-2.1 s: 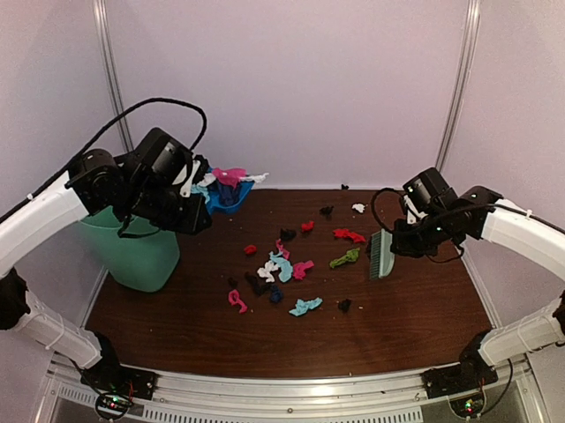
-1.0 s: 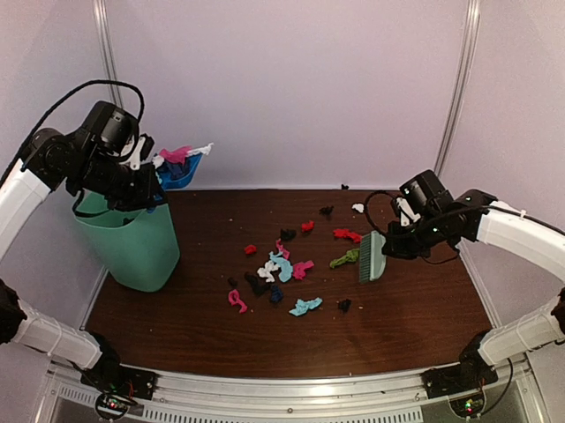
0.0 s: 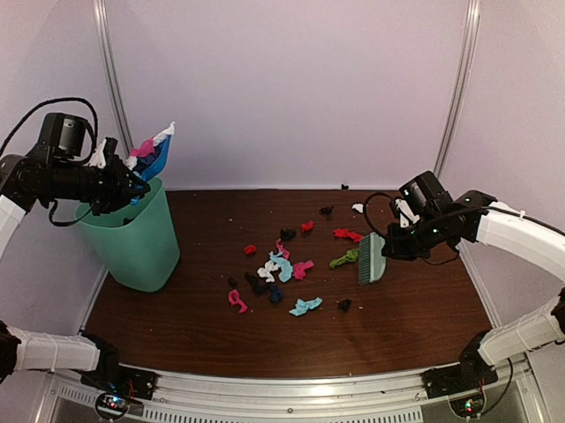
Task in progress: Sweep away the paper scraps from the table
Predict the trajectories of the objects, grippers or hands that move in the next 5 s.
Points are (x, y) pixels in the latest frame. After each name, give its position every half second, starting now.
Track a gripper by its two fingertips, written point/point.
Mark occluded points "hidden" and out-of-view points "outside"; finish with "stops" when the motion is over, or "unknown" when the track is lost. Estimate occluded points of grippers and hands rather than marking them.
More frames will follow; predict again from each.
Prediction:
blue dustpan: (151, 166) (144, 165) (137, 161) (126, 160) (121, 148) (122, 127) (132, 102) (167, 88) (195, 91) (205, 100) (230, 112)
green hand brush: (377, 256) (379, 256) (381, 258) (382, 260) (379, 259) (373, 258) (320, 242) (258, 246) (230, 269) (262, 284) (315, 270)
large pink paper scrap: (143, 149) (135, 159) (126, 162) hidden hidden hidden hidden hidden hidden hidden hidden
long white paper scrap: (164, 134) (148, 140) (133, 143) (129, 184) hidden hidden hidden hidden hidden hidden hidden
large navy paper scrap: (147, 161) (138, 170) hidden hidden hidden hidden hidden hidden hidden hidden hidden
looped pink paper scrap: (237, 300) (237, 300) (237, 300) (237, 300) (237, 300) (237, 300) (237, 300) (237, 300) (239, 301) (266, 310) (307, 300)
small navy paper scrap: (275, 294) (275, 294) (275, 294) (275, 294) (275, 294) (275, 294) (275, 294) (275, 294) (275, 294) (279, 295) (324, 297)
long black paper scrap: (256, 284) (256, 284) (256, 284) (256, 284) (256, 284) (256, 284) (256, 284) (256, 284) (256, 284) hidden (317, 284)
white paper scrap: (266, 274) (266, 274) (266, 274) (266, 274) (266, 274) (266, 274) (266, 274) (266, 274) (266, 274) hidden (299, 269)
curled white paper scrap: (271, 266) (271, 266) (271, 266) (271, 266) (271, 266) (271, 266) (271, 266) (271, 266) (271, 266) hidden (288, 260)
curved light blue paper scrap: (282, 266) (282, 266) (282, 266) (282, 266) (282, 266) (282, 266) (282, 266) (282, 266) (282, 266) hidden (294, 255)
robot's left gripper: (146, 191)/(148, 189) (148, 187)/(149, 185) (146, 180)/(146, 177) (138, 172)/(138, 169) (124, 151)/(123, 148) (131, 135)/(131, 132) (135, 127)/(136, 124) (165, 114)/(167, 112) (188, 123)/(190, 122) (194, 132)/(195, 132) (215, 144)/(217, 143)
robot's right gripper: (384, 252)/(386, 252) (385, 252)/(387, 253) (389, 253)/(391, 254) (391, 256)/(393, 257) (391, 257)/(393, 257) (384, 255)/(386, 255) (334, 237)/(336, 238) (268, 240)/(269, 241) (240, 264)/(242, 265) (276, 277)/(277, 278) (322, 264)/(324, 264)

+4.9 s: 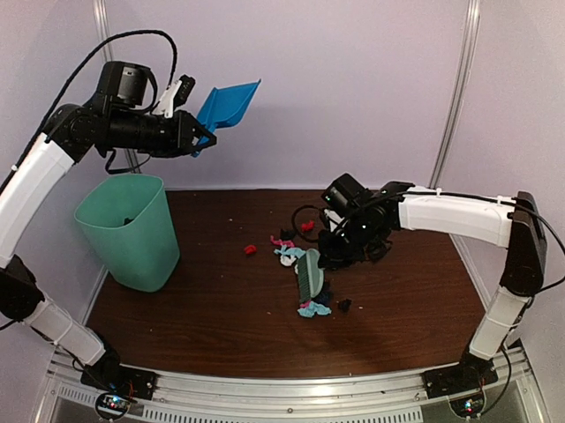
blue dustpan: (225, 108) (260, 141) (267, 241) (272, 299) (277, 321) (282, 323) (285, 323) (280, 324) (271, 326) stops
green hand brush: (313, 271) (324, 257) (361, 261) (377, 269) (374, 279) (351, 283) (331, 285) (329, 276) (338, 261) (327, 272) (314, 287)
looped pink paper scrap: (306, 301) (310, 294) (310, 294) (310, 294) (310, 294) (307, 296) (300, 298) (298, 299) (298, 299) (298, 299) (293, 304)
light blue paper scrap: (313, 308) (313, 308) (313, 308) (313, 308) (313, 308) (308, 310) (296, 312) (284, 315) (275, 316) stops
small black paper scrap: (344, 305) (344, 305) (344, 305) (344, 305) (344, 305) (334, 310) (309, 323) (293, 329) (284, 330) (285, 328) (286, 326)
small navy paper scrap: (323, 297) (327, 298) (328, 298) (328, 298) (328, 298) (328, 298) hidden hidden (316, 303) (315, 304) (307, 314)
long black paper scrap: (318, 285) (313, 282) (313, 282) (313, 282) (313, 282) (313, 282) hidden hidden (284, 286) stops
robot's left gripper: (212, 142)/(214, 142) (237, 176)/(239, 176) (239, 263)/(241, 265) (238, 314)/(240, 316) (243, 330)/(245, 332) (251, 333)/(252, 335) (253, 333)/(255, 335) (246, 337)/(247, 339) stops
robot's right gripper: (320, 266)/(322, 266) (335, 250)/(337, 250) (380, 252)/(382, 252) (389, 261)/(391, 260) (383, 274)/(385, 274) (355, 283)/(357, 283) (334, 286)/(336, 286) (345, 271)/(347, 272) (349, 254)/(351, 254) (339, 265)/(341, 264) (320, 281)/(322, 280)

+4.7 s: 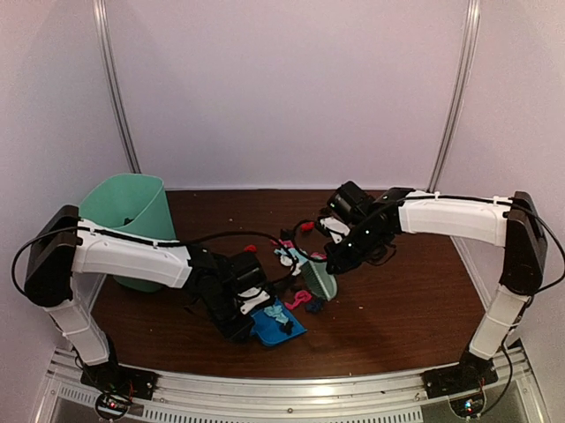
blue dustpan: (274, 323) (274, 322) (277, 322) (268, 323) (256, 325) (250, 323) (248, 318) (249, 314) (252, 312) (254, 312) (257, 313)
green hand brush: (321, 277) (307, 296) (301, 295) (300, 291) (296, 277) (298, 250) (298, 248) (293, 259) (283, 274) (276, 281) (280, 287)
looped pink paper scrap: (298, 299) (289, 308) (280, 313) (275, 311) (264, 315) (258, 314) (256, 308) (254, 304) (253, 304) (249, 309) (246, 311)
light blue paper scrap: (276, 314) (275, 311) (270, 311) (264, 311) (251, 314) (245, 313) (243, 307) stops
small black paper scrap: (286, 327) (286, 324) (276, 326) (267, 327) (255, 330) (250, 327) (248, 321) (248, 317) (250, 315) (250, 317) (253, 319)
small navy paper scrap: (314, 305) (301, 322) (287, 330) (277, 331) (265, 333) (259, 331) (257, 325) (257, 321) stops
long black paper scrap: (284, 286) (280, 286) hidden hidden (272, 293) (274, 291) (275, 290) (271, 293) (265, 298) (262, 305) (260, 310)
white paper scrap: (297, 269) (290, 273) (289, 273) hidden hidden (291, 277) (291, 277) (284, 283) (273, 294) (271, 301) (270, 306)
robot's left gripper: (243, 338)/(244, 340) (243, 336)/(244, 338) (245, 336)/(247, 337) (241, 337)/(243, 338) (227, 345)/(229, 346) (223, 344)/(225, 345) (222, 337)/(224, 338) (223, 332)/(225, 333) (227, 330)/(229, 331) (230, 330)/(232, 331) (234, 332)/(236, 333)
robot's right gripper: (329, 272)/(331, 271) (319, 291)/(321, 290) (314, 288)/(316, 288) (314, 284)/(316, 284) (311, 271)/(312, 271) (308, 240)/(310, 239) (309, 242)/(311, 241) (299, 254)/(300, 253) (291, 270)/(292, 269) (288, 277)/(289, 276) (291, 282)/(293, 281)

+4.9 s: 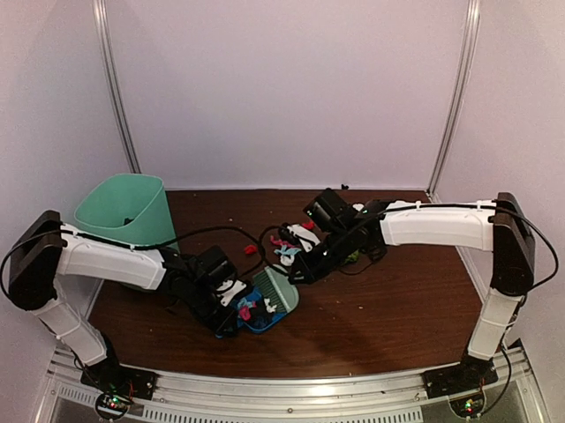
blue dustpan: (256, 313) (262, 311) (264, 305) (264, 288) (267, 274) (263, 263) (259, 249) (243, 226) (220, 202) (194, 179) (175, 158)
green hand brush: (279, 287) (284, 285) (292, 279) (300, 268) (311, 253) (320, 249) (331, 252) (335, 259) (335, 264) (335, 267) (336, 268)
looped pink paper scrap: (245, 311) (249, 312) (253, 307) (255, 293) (257, 281) (254, 271) (249, 258) (232, 234) (209, 210) (185, 185) (166, 162)
light blue paper scrap: (245, 305) (249, 304) (253, 299) (255, 283) (256, 271) (253, 261) (247, 248) (228, 226) (203, 203) (178, 180) (165, 163)
small black paper scrap: (252, 319) (257, 319) (262, 315) (263, 301) (267, 289) (264, 278) (260, 264) (243, 239) (220, 213) (195, 186) (174, 160)
small navy paper scrap: (260, 321) (265, 320) (269, 315) (271, 301) (274, 288) (270, 276) (267, 263) (250, 238) (227, 213) (202, 185) (181, 157)
long black paper scrap: (260, 310) (265, 310) (269, 304) (271, 289) (275, 277) (271, 266) (266, 252) (249, 226) (226, 200) (201, 173) (179, 150)
white paper scrap: (269, 306) (273, 304) (278, 299) (282, 285) (291, 275) (288, 262) (282, 246) (264, 219) (240, 192) (213, 163) (187, 138)
robot's left gripper: (233, 332)/(235, 333) (236, 332)/(238, 333) (239, 327)/(241, 329) (242, 312)/(243, 313) (244, 301)/(246, 302) (244, 289)/(246, 290) (239, 282)/(242, 283) (229, 253)/(231, 254) (201, 238)/(203, 238) (185, 213)/(188, 212) (173, 189)/(175, 188)
robot's right gripper: (291, 282)/(292, 281) (295, 279)/(297, 278) (303, 275)/(305, 275) (311, 264)/(313, 264) (324, 247)/(326, 247) (332, 243)/(334, 242) (345, 246)/(347, 246) (349, 257)/(351, 256) (346, 259)/(348, 259) (347, 264)/(349, 264) (346, 264)/(349, 264)

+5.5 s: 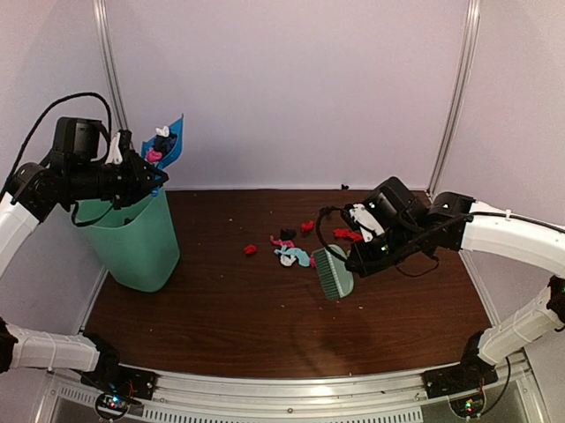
blue dustpan: (163, 150) (151, 150) (141, 149) (132, 145) (132, 123) (132, 113) (132, 120) (132, 128) (127, 134) (136, 137) (168, 127)
green hand brush: (336, 270) (338, 272) (340, 275) (341, 276) (336, 274) (303, 273) (254, 284) (206, 295) (207, 295) (283, 284) (301, 260)
looped pink paper scrap: (154, 155) (154, 187) (158, 222) (163, 256) (170, 289) (173, 301) (173, 301) (173, 301) (190, 293) (272, 283) (293, 283)
long black paper scrap: (164, 144) (150, 165) (138, 188) (128, 207) hidden hidden hidden hidden hidden hidden hidden
robot's left gripper: (164, 180)/(166, 179) (156, 181)/(156, 179) (150, 167)/(150, 165) (140, 162)/(139, 159) (142, 146)/(142, 143) (142, 126)/(142, 124) (143, 147)/(144, 145) (139, 156)/(141, 153) (129, 164)/(130, 162) (135, 165)/(137, 163) (165, 156)/(167, 154)
robot's right gripper: (348, 266)/(350, 265) (348, 266)/(350, 266) (351, 270)/(353, 270) (353, 273)/(355, 272) (351, 272)/(353, 272) (304, 258)/(306, 258) (232, 260)/(234, 260) (198, 287)/(200, 288) (225, 286)/(227, 287) (295, 278)/(297, 279) (310, 254)/(312, 254)

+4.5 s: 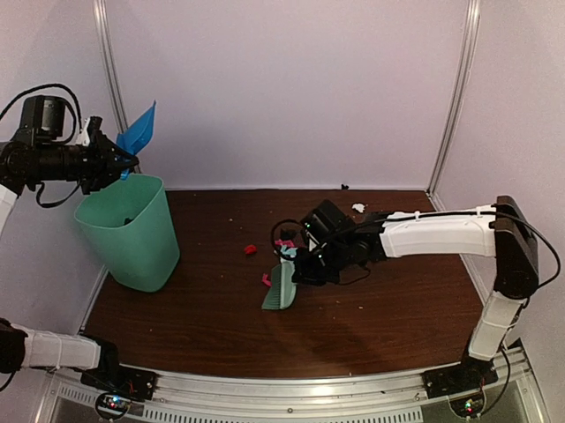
blue dustpan: (136, 137) (168, 127) (193, 131) (196, 142) (206, 153) (214, 170) (219, 183) (219, 192) (219, 201) (220, 204) (226, 210)
green hand brush: (283, 284) (301, 260) (264, 239) (257, 237) (265, 242) (285, 258) (290, 256) (286, 237) (282, 219) (295, 221) (301, 233)
looped pink paper scrap: (272, 283) (293, 283) (300, 284) (300, 284) (300, 284) (301, 285) (305, 288) (309, 291) (314, 295) stops
curled white paper scrap: (288, 260) (288, 260) (288, 260) (288, 260) (288, 260) (297, 267) (306, 274) (309, 277) (312, 280) stops
curved light blue paper scrap: (294, 255) (294, 255) (294, 255) (294, 255) (294, 255) (306, 264) (315, 270) stops
thin pink paper scrap: (282, 242) (282, 242) (282, 242) (282, 242) (285, 244) hidden hidden hidden (304, 266) stops
crumpled pink paper scrap: hidden (321, 260) (321, 260) (321, 260) (321, 260) (330, 266) (339, 271) (343, 271) stops
small red paper scrap: (250, 249) (250, 249) (250, 249) (250, 249) (261, 258) hidden hidden hidden (298, 294) stops
round black paper scrap: (288, 234) (288, 234) hidden hidden hidden (288, 234) (288, 234) (288, 234) (288, 234) (288, 234) (300, 243)
robot's left gripper: (135, 165)/(137, 163) (165, 156)/(167, 154) (186, 161)/(188, 160) (187, 173)/(189, 172) (195, 182)/(197, 181) (200, 195)/(202, 194) (212, 225)/(214, 225) (207, 223)/(209, 223) (205, 230)/(207, 230) (204, 233)/(206, 233) (208, 238)/(210, 239)
robot's right gripper: (295, 278)/(297, 279) (310, 254)/(312, 254) (275, 233)/(277, 234) (266, 229)/(267, 231) (281, 237)/(282, 239) (300, 255)/(301, 256) (313, 267)/(315, 268) (305, 232)/(307, 234) (295, 212)/(296, 214) (305, 215)/(306, 217) (314, 228)/(315, 229)

